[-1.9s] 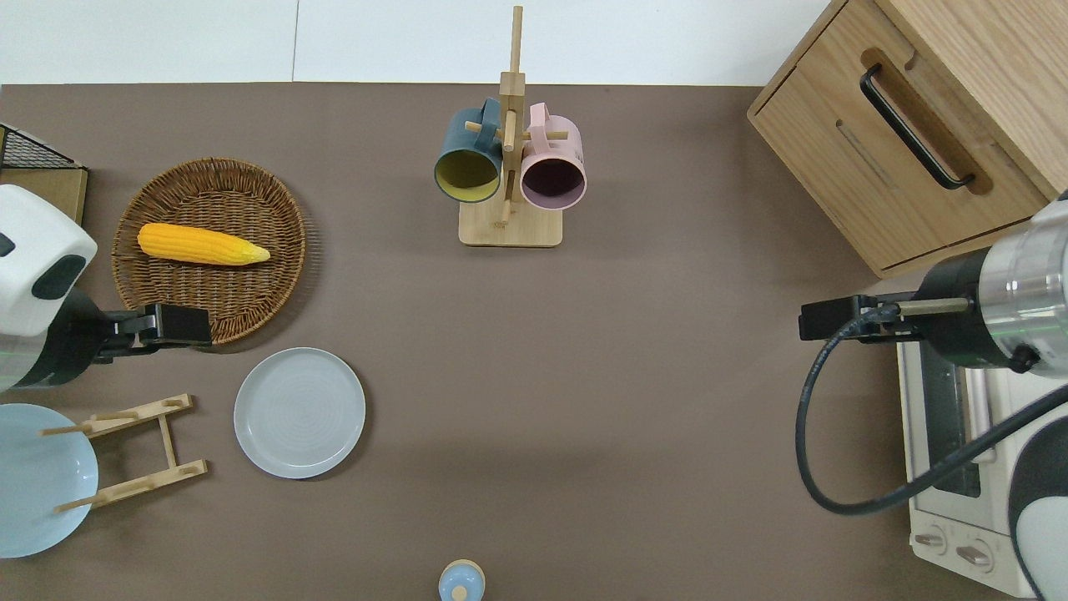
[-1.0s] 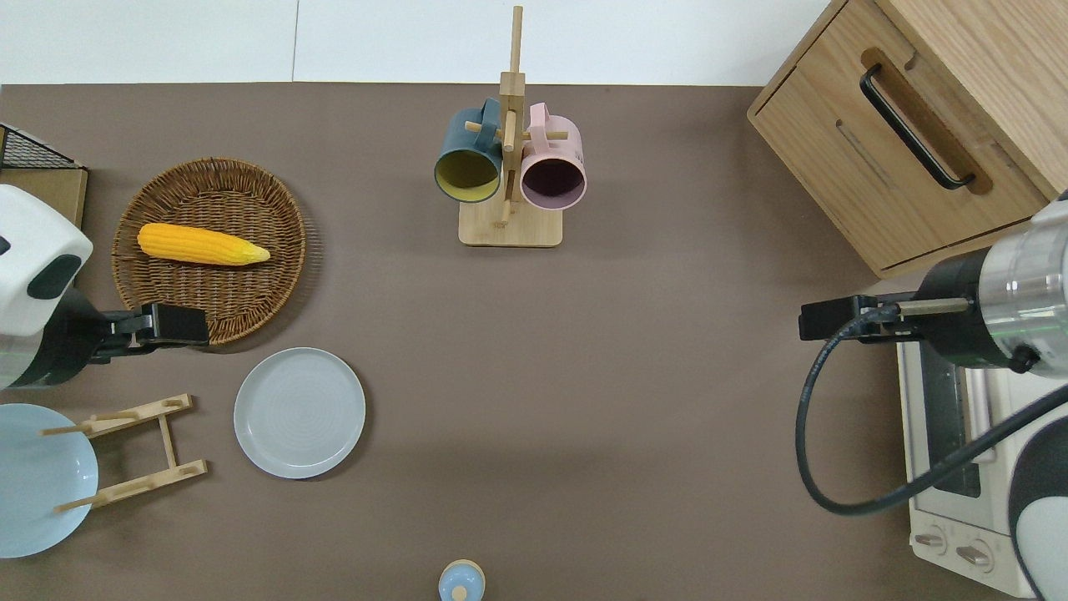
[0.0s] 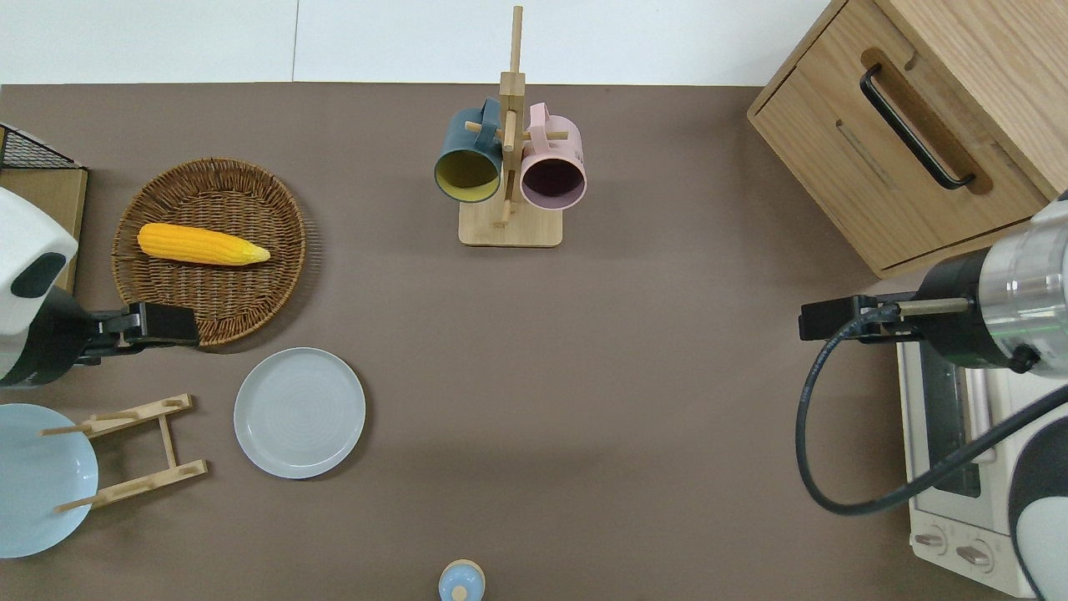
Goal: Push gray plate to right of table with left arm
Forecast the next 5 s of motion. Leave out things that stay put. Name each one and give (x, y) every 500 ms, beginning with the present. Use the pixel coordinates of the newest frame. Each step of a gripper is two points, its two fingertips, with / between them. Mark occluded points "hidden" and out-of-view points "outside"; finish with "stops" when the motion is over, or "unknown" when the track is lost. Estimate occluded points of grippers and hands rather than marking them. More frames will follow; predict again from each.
left gripper: (197, 339)/(194, 314) (200, 364)/(197, 337) (215, 362)/(214, 337) (231, 364)/(229, 341) (251, 375)/(250, 353) (266, 390)/(266, 371) (276, 412)/(276, 394) (267, 421)/(269, 404) (268, 429)/(269, 412) stops

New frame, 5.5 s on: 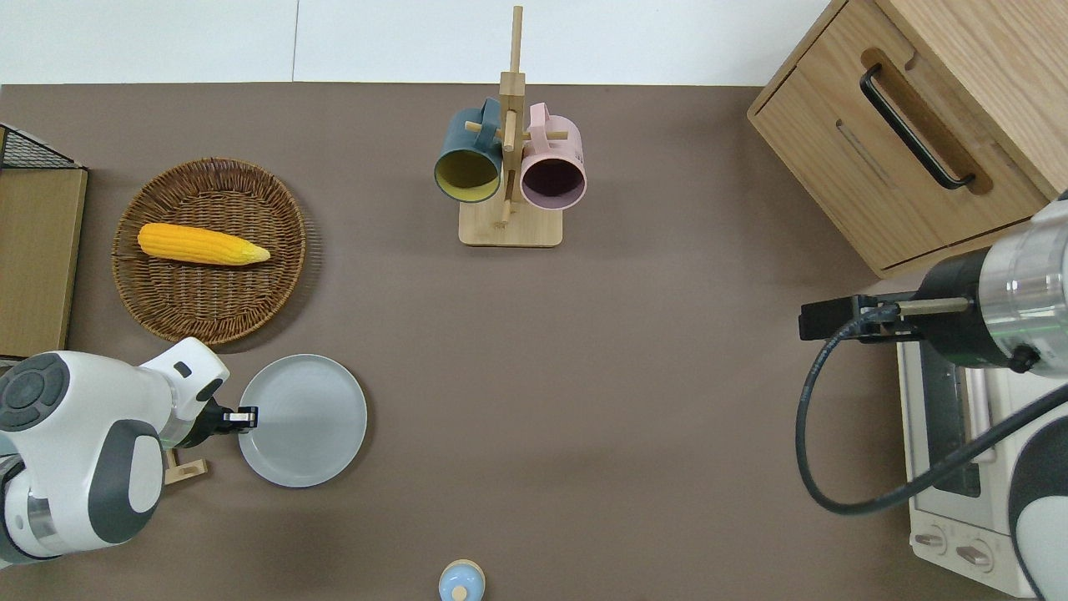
gray plate: (302, 421) (336, 414) (381, 409) (424, 407) (448, 409) (475, 410) (504, 416) (545, 420) (555, 421) (588, 426) (616, 427)
left gripper: (257, 426)/(257, 409) (296, 421)/(296, 404) (345, 418)/(343, 401) (392, 419)/(390, 403) (417, 422)/(415, 407) (447, 426)/(444, 411) (480, 435)/(477, 419) (524, 439)/(520, 423) (535, 440)/(532, 425) (570, 446)/(565, 430) (597, 450)/(592, 433)

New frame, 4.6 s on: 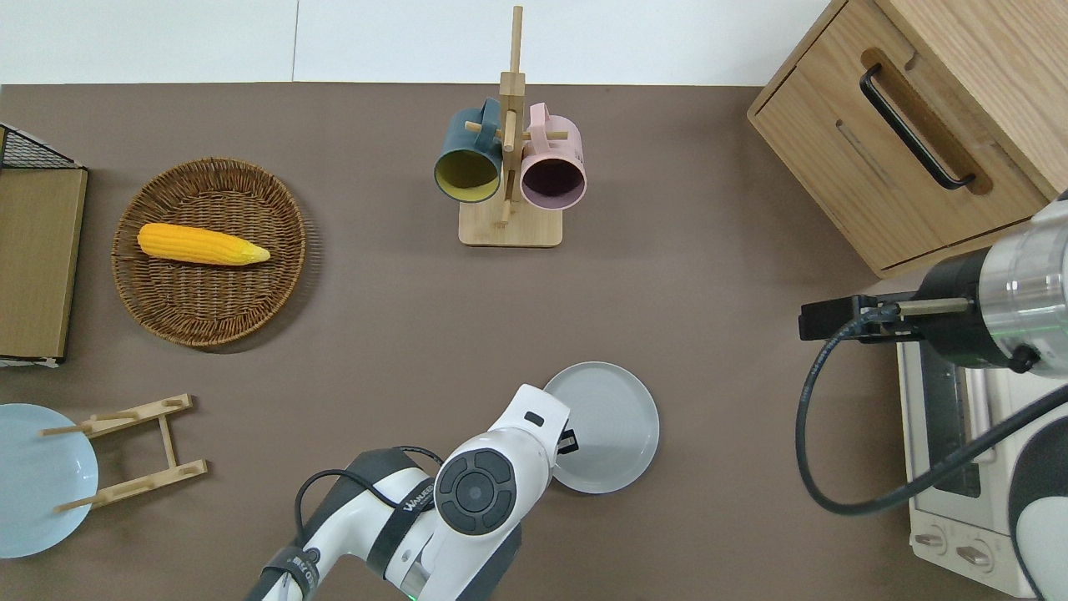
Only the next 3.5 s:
gray plate: (596, 427) (621, 427) stops
left gripper: (577, 447)/(572, 431) (602, 451)/(597, 434) (606, 449)/(601, 432) (607, 447)/(602, 431) (581, 438)/(578, 420) (484, 397)/(483, 379) (356, 388)/(356, 368) (229, 392)/(232, 369)

